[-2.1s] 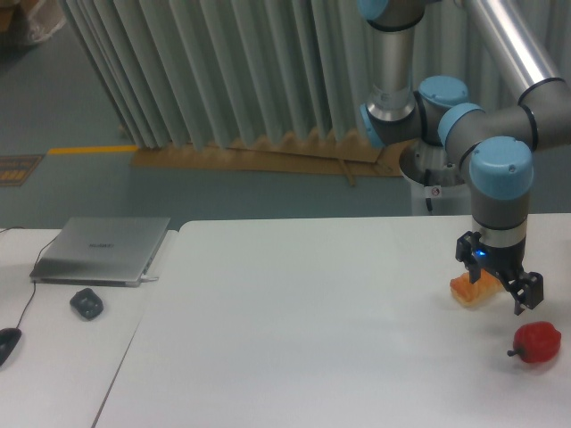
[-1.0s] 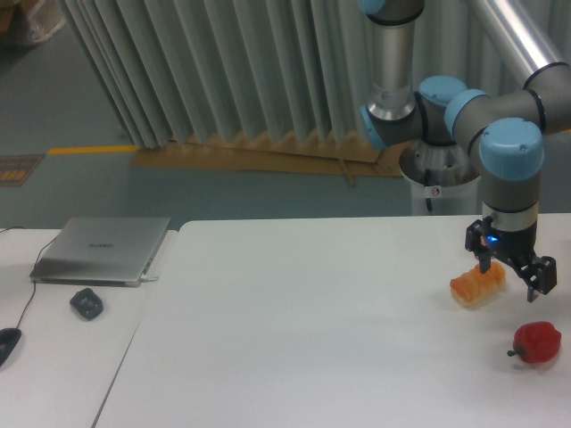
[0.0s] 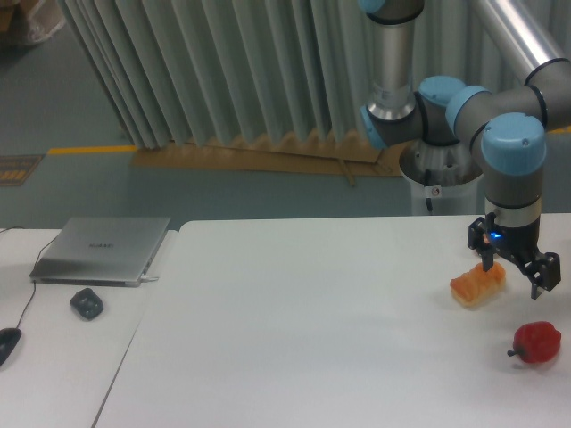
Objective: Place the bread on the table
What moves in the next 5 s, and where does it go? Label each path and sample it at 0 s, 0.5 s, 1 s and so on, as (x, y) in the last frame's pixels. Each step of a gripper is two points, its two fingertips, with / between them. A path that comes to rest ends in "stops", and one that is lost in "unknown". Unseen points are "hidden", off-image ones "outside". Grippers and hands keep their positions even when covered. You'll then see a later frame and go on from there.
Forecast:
gripper: (550, 294)/(504, 270) (549, 293)/(503, 269) (560, 287)/(513, 264) outside outside outside outside outside/(564, 253) outside/(555, 255) outside/(553, 256) outside/(552, 259)

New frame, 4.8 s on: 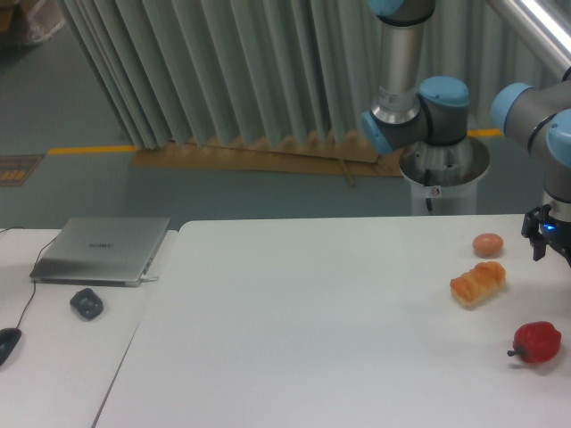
golden bread roll: (478, 284) (478, 284) (478, 284) (478, 284) (478, 284) (478, 284) (478, 284) (478, 284) (478, 284) (478, 284) (518, 266)
gripper: outside/(552, 259) outside/(554, 257) outside/(558, 255) (563, 292)/(525, 259) (543, 236)/(504, 207) (540, 220)/(501, 193) (547, 221)/(507, 195) (562, 217)/(521, 192) (537, 217)/(499, 191) (529, 217)/(492, 191) (513, 213)/(478, 186)

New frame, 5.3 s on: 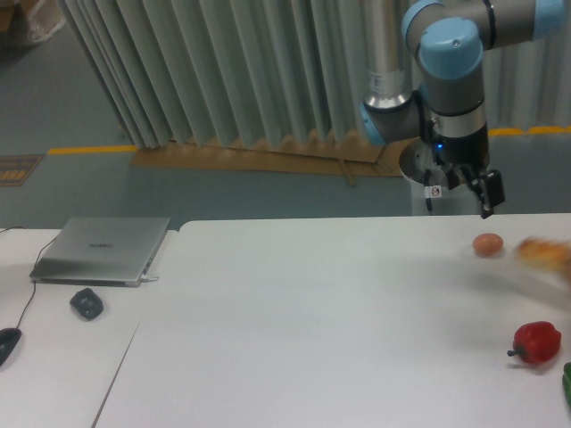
gripper: (501, 214)/(468, 187) (479, 205)/(447, 180) (517, 181)/(478, 161) (539, 178)/(492, 164) outside/(551, 213) outside outside outside outside outside outside

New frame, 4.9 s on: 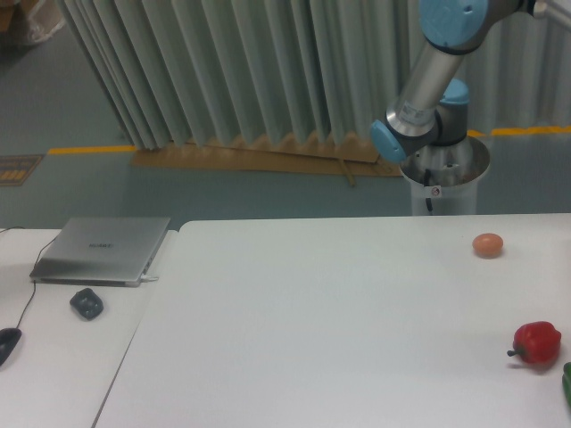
golden bread roll: hidden hidden hidden hidden hidden hidden hidden (555, 283) (514, 287) (474, 291) (469, 297)
gripper: outside outside outside outside outside outside outside (568, 275)/(551, 269) (510, 286)/(494, 279) (508, 297)/(465, 280) (525, 306)/(475, 287)

